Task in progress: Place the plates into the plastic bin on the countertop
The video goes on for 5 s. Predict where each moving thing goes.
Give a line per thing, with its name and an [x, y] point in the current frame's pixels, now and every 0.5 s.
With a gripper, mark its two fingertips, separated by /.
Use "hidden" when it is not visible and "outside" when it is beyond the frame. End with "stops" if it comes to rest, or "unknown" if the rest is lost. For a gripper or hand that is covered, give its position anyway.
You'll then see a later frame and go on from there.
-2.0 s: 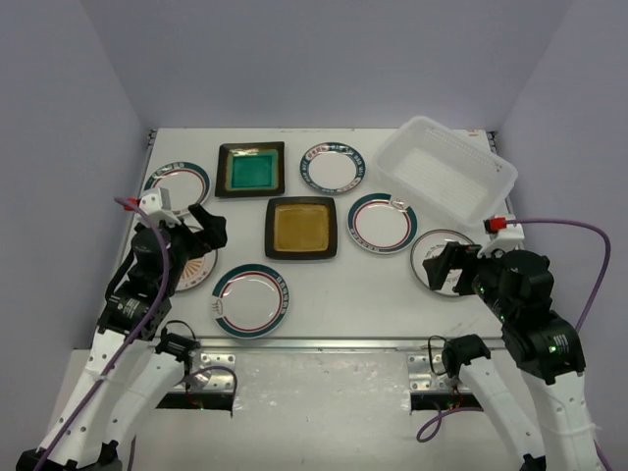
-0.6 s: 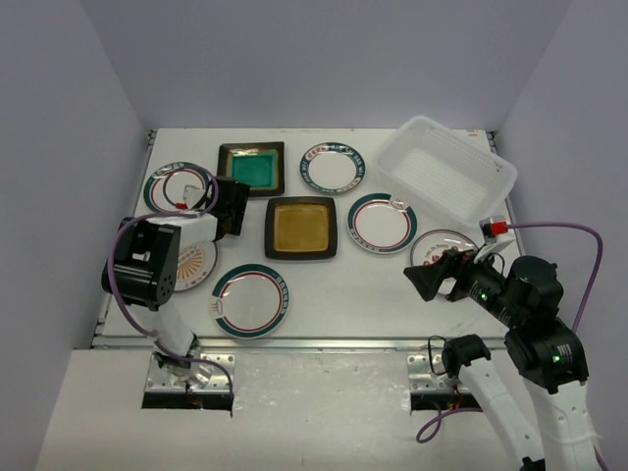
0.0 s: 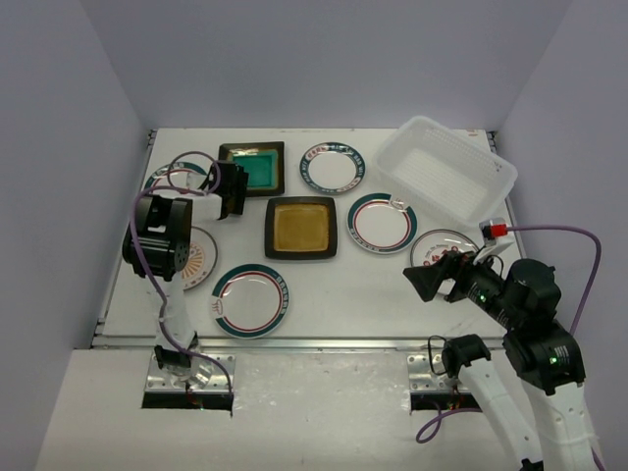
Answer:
green square plate: [251, 170] [255, 164] [259, 168] [261, 174] [259, 165] [300, 228] [311, 233] [322, 238] [336, 240] [388, 204] [426, 156]
robot's left gripper: [240, 199]/[244, 180] [244, 183]/[244, 183] [248, 190]/[248, 189] [247, 189]/[247, 189] [243, 186]/[243, 186] [269, 242]/[269, 242] [274, 259]/[274, 259] [275, 261]/[276, 260] [217, 183]/[240, 166] [194, 223]/[227, 214] [203, 236]/[235, 230]
robot's right gripper: [407, 269]/[435, 262] [410, 266]/[440, 260] [413, 265]/[444, 259] [402, 266]/[431, 262] [378, 254]/[401, 251] [362, 229]/[383, 223] [341, 242]/[349, 241] [337, 248]/[337, 248] [363, 242]/[363, 242] [414, 212]/[414, 212] [458, 162]/[458, 162]

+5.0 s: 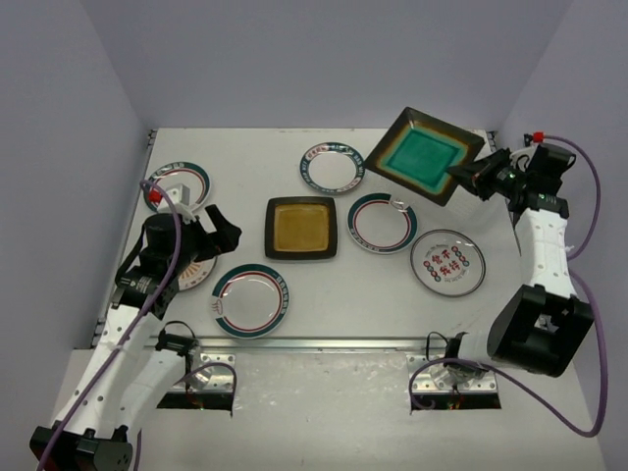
green square plate: [425, 156] [449, 163] [443, 166] [437, 173] [434, 177] stops
robot's left gripper: [205, 237]/[237, 231] [203, 234]/[235, 231] [206, 235]/[238, 232] [206, 235]/[238, 232] [206, 235]/[238, 232] [217, 239]/[248, 235] [251, 234]/[279, 225] [261, 230]/[284, 223] [274, 227]/[279, 224] [267, 230]/[268, 229] [264, 230]/[264, 230]
robot's right gripper: [449, 171]/[449, 171] [468, 171]/[468, 171] [467, 164]/[467, 164] [454, 172]/[457, 176] [450, 167]/[462, 185] [447, 124]/[469, 148] [365, 206]/[378, 206] [375, 255]/[378, 242] [374, 259]/[374, 246] [373, 258]/[373, 245] [359, 239]/[364, 239]

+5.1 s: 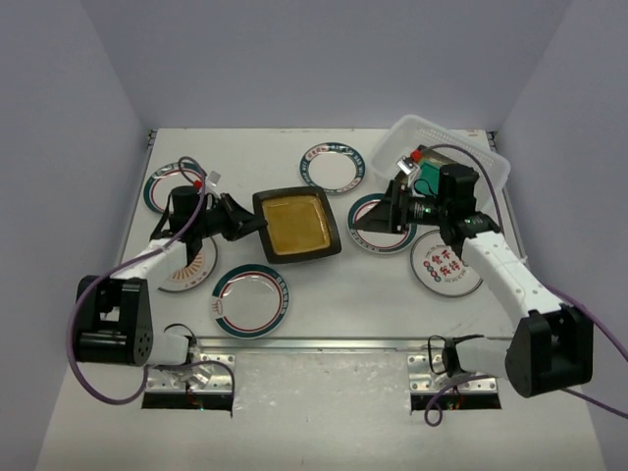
yellow square plate: [297, 225] [306, 235] [327, 221] [361, 199] [406, 160] [429, 144] [436, 161] [438, 172] [438, 177] stops
robot's left gripper: [265, 222]/[265, 222] [269, 230]/[269, 230] [270, 231]/[270, 231] [245, 205]/[260, 191] [214, 225]/[241, 217] [229, 239]/[257, 238] [231, 239]/[258, 239] [231, 239]/[258, 239] [231, 239]/[258, 239] [228, 239]/[256, 238] [176, 237]/[209, 221]
robot's right gripper: [355, 225]/[364, 227] [344, 217]/[356, 222] [331, 235]/[332, 235] [354, 217]/[355, 218] [434, 162]/[435, 163] [450, 151]/[451, 153] [457, 164]/[459, 165] [460, 170]/[462, 172] [452, 165]/[474, 184] [436, 166]/[457, 188] [341, 200]/[365, 201]

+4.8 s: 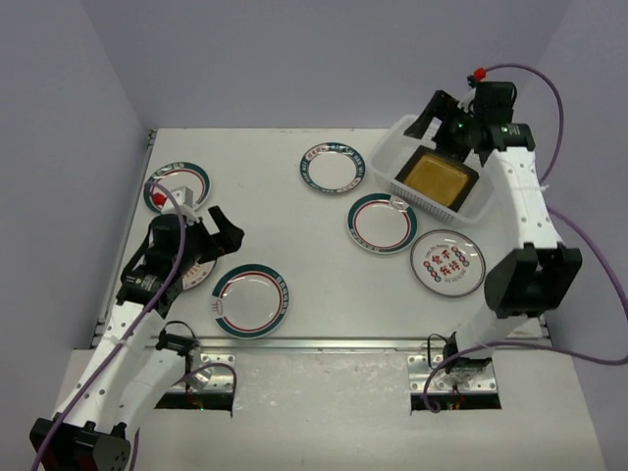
round plate with green and red rim: [250, 300] [250, 300] [250, 300] [265, 297] [354, 204] [431, 152] [445, 171] [446, 182] [441, 184] stops
robot's left gripper: [207, 240]/[239, 233] [161, 236]/[193, 218] [171, 237]/[204, 221] [173, 237]/[206, 223] [173, 237]/[205, 223] [182, 235]/[216, 224] [188, 236]/[221, 227] [189, 236]/[222, 227] [190, 236]/[223, 228] [189, 236]/[223, 227] [167, 245]/[200, 226]
robot's right gripper: [407, 134]/[434, 149] [303, 297]/[325, 295] [278, 296]/[291, 297] [282, 295]/[282, 295] [365, 198]/[365, 198] [465, 177]/[465, 177] [466, 193]/[466, 193] [463, 197]/[463, 197] [450, 177]/[462, 204] [438, 181]/[453, 207] [348, 189]/[371, 197]

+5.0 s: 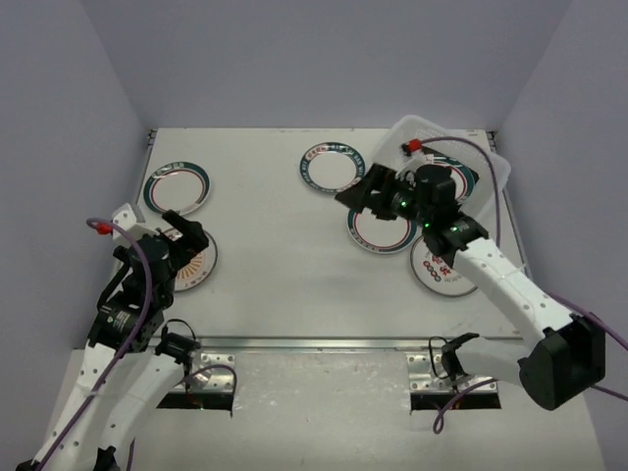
round plate with orange sunburst: [184, 258] [184, 258] [184, 257] [232, 254] [379, 194] [439, 177] stops
robot's left gripper: [164, 245]/[197, 226] [139, 250]/[170, 225] [144, 245]/[177, 224] [148, 242]/[181, 224] [149, 242]/[183, 224] [157, 239]/[190, 224] [159, 238]/[193, 224] [171, 236]/[205, 221] [175, 245]/[187, 215] [176, 242]/[179, 213] [173, 217]/[173, 203]
robot's right gripper: [340, 197]/[363, 203] [222, 279]/[244, 283] [205, 261]/[210, 264] [240, 264]/[240, 264] [406, 158]/[406, 158] [451, 197]/[451, 197] [450, 180]/[454, 202] [439, 175]/[446, 205] [365, 241]/[373, 242] [372, 293]/[375, 287] [372, 291]/[376, 287]

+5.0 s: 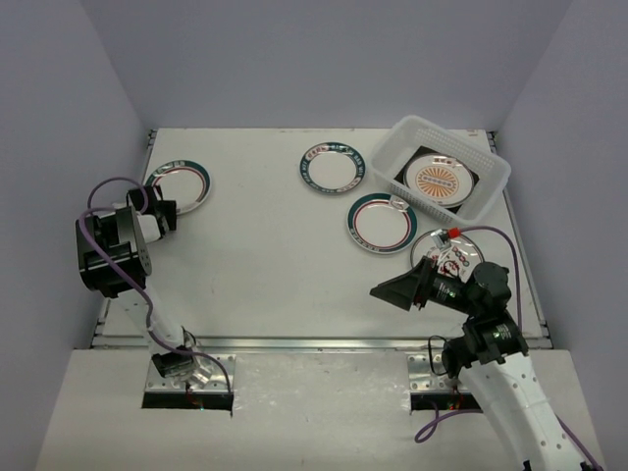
round plate with green and red rim: [178, 187] [189, 185] [254, 192] [312, 250] [323, 262] [425, 198] [453, 184] [441, 180] stops
robot's left gripper: [173, 217]/[173, 209] [182, 213]/[182, 213] [233, 214]/[233, 214] [281, 260]/[281, 260] [270, 260]/[287, 253] [215, 226]/[246, 225] [224, 237]/[255, 238] [225, 237]/[256, 238] [247, 245]/[274, 242] [332, 250]/[355, 239] [359, 232]/[360, 231]
robot's right gripper: [371, 291]/[376, 287] [370, 283]/[378, 281] [357, 259]/[370, 265] [340, 239]/[355, 242] [351, 249]/[351, 249] [455, 209]/[455, 209] [473, 199]/[473, 199] [459, 169]/[468, 197] [426, 164]/[444, 191] [391, 239]/[407, 240] [393, 263]/[410, 261]

